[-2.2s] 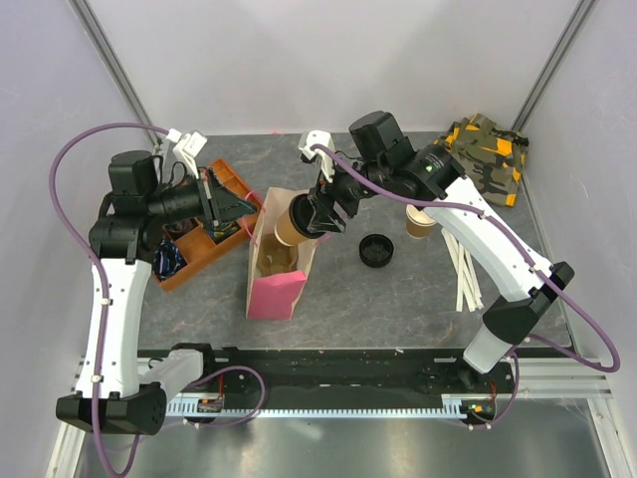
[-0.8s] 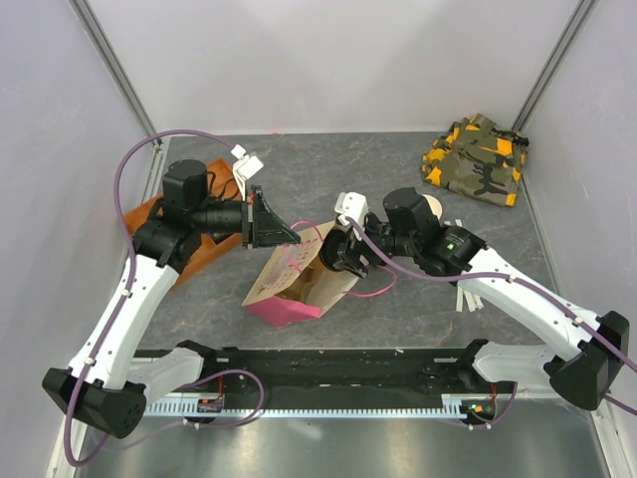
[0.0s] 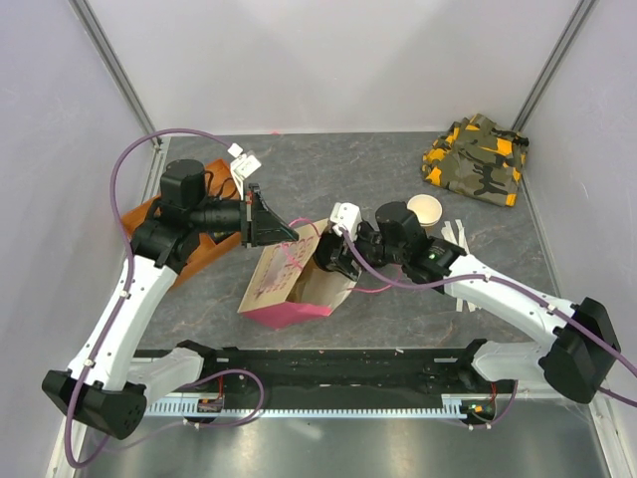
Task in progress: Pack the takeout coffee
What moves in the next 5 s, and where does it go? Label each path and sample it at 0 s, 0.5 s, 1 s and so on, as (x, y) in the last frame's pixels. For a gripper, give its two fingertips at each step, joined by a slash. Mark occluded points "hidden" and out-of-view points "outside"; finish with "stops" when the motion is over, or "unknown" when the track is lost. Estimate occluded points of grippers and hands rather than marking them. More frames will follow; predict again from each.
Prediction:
brown coffee cup with black lid: (317, 259) (310, 262) (302, 263) (298, 256) (294, 249) (287, 250) (283, 248) (280, 251) (277, 254) (272, 254) (267, 253)
pink and cream paper bag: (294, 278) (293, 278) (289, 276) (283, 271) (278, 267) (273, 267) (270, 266) (268, 269) (267, 273) (262, 274) (255, 276)
robot's left gripper: (299, 235)/(299, 235) (294, 233)/(294, 233) (288, 227)/(288, 227) (277, 229)/(277, 229) (261, 217)/(261, 217) (254, 226)/(254, 226) (245, 222)/(245, 222) (238, 216)/(238, 216) (231, 218)/(231, 218) (221, 217)/(221, 217) (211, 230)/(211, 230)
robot's right gripper: (329, 264)/(339, 238) (318, 265)/(328, 238) (313, 266)/(323, 241) (311, 261)/(321, 236) (296, 248)/(306, 223) (292, 252)/(302, 227) (286, 251)/(296, 227) (291, 257)/(296, 231) (292, 265)/(293, 239) (286, 263)/(288, 238) (278, 263)/(281, 238)

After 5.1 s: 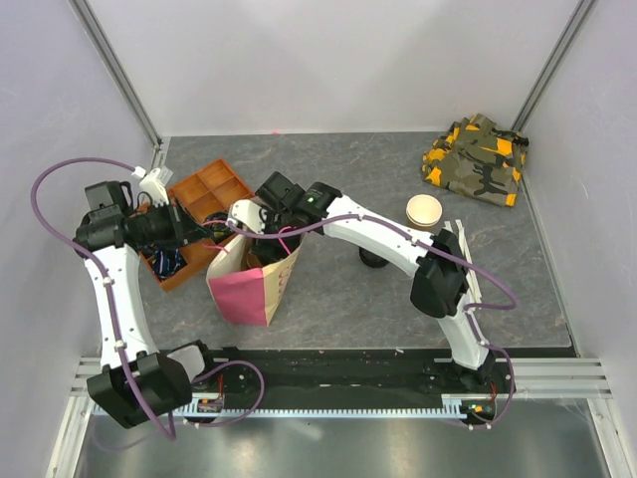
brown coffee cup with black lid: (266, 253) (262, 255) (261, 256) hidden hidden (264, 259) (279, 265) (295, 271) (299, 269) (301, 266) (303, 263)
pink and cream paper bag: (254, 276) (249, 277) (248, 278) (249, 278) (250, 278) (254, 280) (273, 281) (294, 283) (296, 281) (296, 279) (296, 274)
robot's left gripper: (210, 233)/(210, 233) (205, 247)/(205, 247) (187, 233)/(187, 233) (183, 216)/(183, 216) (186, 213)/(186, 213) (198, 219)/(198, 219) (214, 231)/(214, 231) (221, 246)/(233, 258) (210, 235)/(230, 250) (213, 234)/(231, 247) (215, 229)/(234, 245)
robot's right gripper: (276, 263)/(280, 238) (272, 265)/(275, 239) (274, 266)/(277, 241) (278, 267)/(279, 241) (279, 267)/(279, 242) (280, 268)/(280, 242) (297, 274)/(295, 248) (321, 271)/(320, 269) (323, 263)/(322, 262) (316, 251)/(315, 250) (311, 239)/(309, 228)

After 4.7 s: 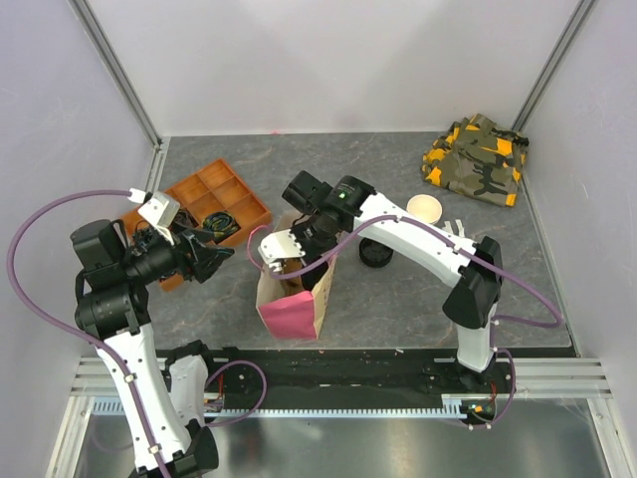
pink and cream paper bag: (296, 279) (297, 272) (298, 266) stops
robot's left gripper: (214, 234)/(232, 247) (213, 224)/(233, 239) (207, 217)/(228, 226) (221, 218)/(237, 229) (230, 203)/(247, 216) (273, 164)/(290, 192) (311, 216)/(316, 242) (308, 227)/(310, 257) (318, 224)/(318, 254) (314, 186)/(324, 218) (255, 182)/(280, 214)
robot's right gripper: (312, 250)/(312, 249) (311, 218)/(311, 191) (335, 172)/(352, 141) (349, 156)/(372, 137) (347, 146)/(369, 126) (349, 180)/(363, 159) (366, 194)/(380, 176) (357, 188)/(366, 176) (348, 192)/(358, 179) (376, 151)/(389, 137) (306, 182)/(311, 154)

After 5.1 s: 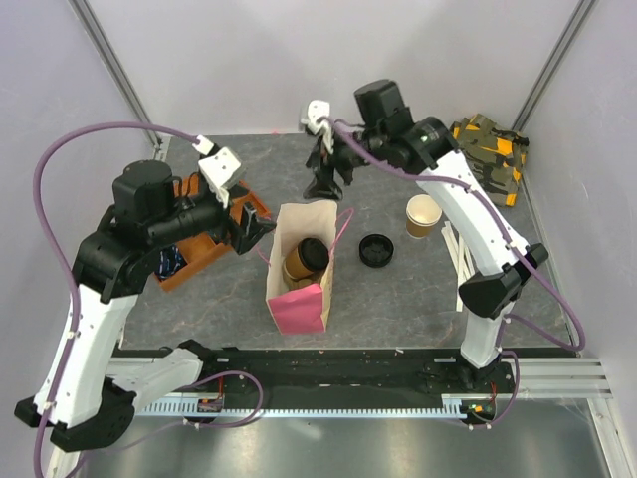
brown coffee cup with black lid: (307, 259) (306, 259) (308, 259) (311, 259) (311, 259) (314, 258) (313, 258) (312, 256) (311, 254) (313, 251) (317, 247)
pink and cream paper bag: (300, 266) (298, 267) (303, 269) (311, 271) (314, 268) (315, 265) (312, 265) (311, 265) (310, 265) (311, 264) (315, 262)
robot's left gripper: (251, 191)/(276, 221) (258, 224)/(272, 237) (270, 234)/(270, 234) (274, 235)/(274, 235) (269, 235)/(269, 235) (269, 236)/(269, 236) (269, 236)/(269, 236) (270, 236)/(270, 236) (271, 238)/(271, 238) stops
robot's right gripper: (305, 194)/(307, 164) (311, 233)/(308, 205) (322, 243)/(314, 221) (325, 253)/(316, 232) (329, 260)/(315, 233) (328, 261)/(312, 234) (325, 261)/(310, 234) (324, 261)/(309, 236) (324, 264)/(308, 235) (320, 261)/(307, 235) (324, 253)/(312, 226)

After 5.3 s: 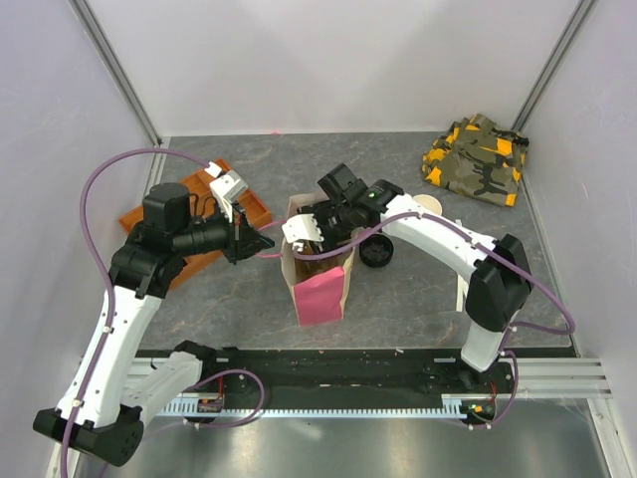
brown coffee cup with black lid: (320, 244) (322, 235) (320, 225) (316, 216) (312, 200) (346, 182) (382, 196) (392, 262) (393, 296) (385, 295) (381, 292)
pink and cream paper bag: (317, 261) (325, 254) (321, 253) (316, 250) (309, 246) (302, 243) (289, 240) (283, 237) (280, 235) stops
robot's left gripper: (274, 241)/(274, 241) (275, 239)/(275, 239) (273, 236)/(273, 236) (272, 230)/(272, 230) (260, 212)/(260, 212) (256, 205)/(256, 205) (246, 195)/(246, 195) (241, 186)/(241, 186) (239, 184)/(239, 184) (236, 182)/(243, 185) (227, 171)/(247, 179)
robot's right gripper: (326, 251)/(315, 223) (331, 243)/(318, 214) (326, 240)/(314, 211) (321, 235)/(311, 204) (323, 215)/(316, 180) (343, 185)/(349, 143) (392, 217)/(407, 178) (396, 290)/(395, 257) (392, 307)/(388, 278) (389, 308)/(385, 279) (383, 299)/(379, 270)

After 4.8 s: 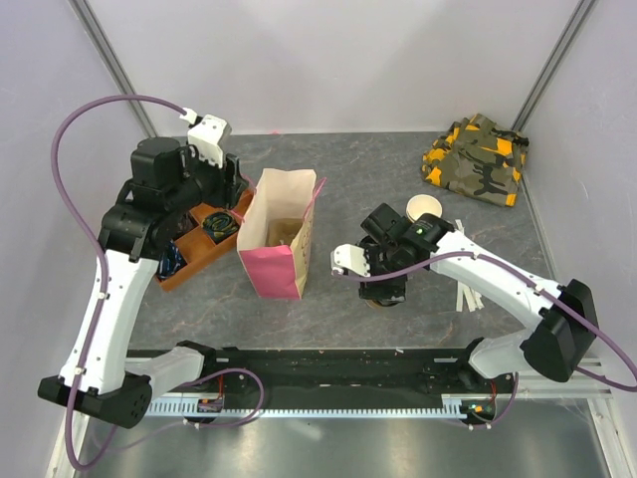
robot's left gripper: (228, 173)/(248, 181) (229, 174)/(248, 182) (231, 175)/(251, 184) (236, 168)/(254, 176) (251, 178)/(259, 184) (320, 246)/(321, 249) (364, 279)/(364, 281) (370, 286)/(370, 288) (376, 288)/(376, 289) (381, 282)/(381, 282) (379, 290)/(379, 290)
robot's right gripper: (384, 300)/(381, 271) (386, 305)/(382, 277) (382, 302)/(377, 269) (367, 244)/(375, 222) (363, 284)/(365, 283) (384, 287)/(384, 287) stops

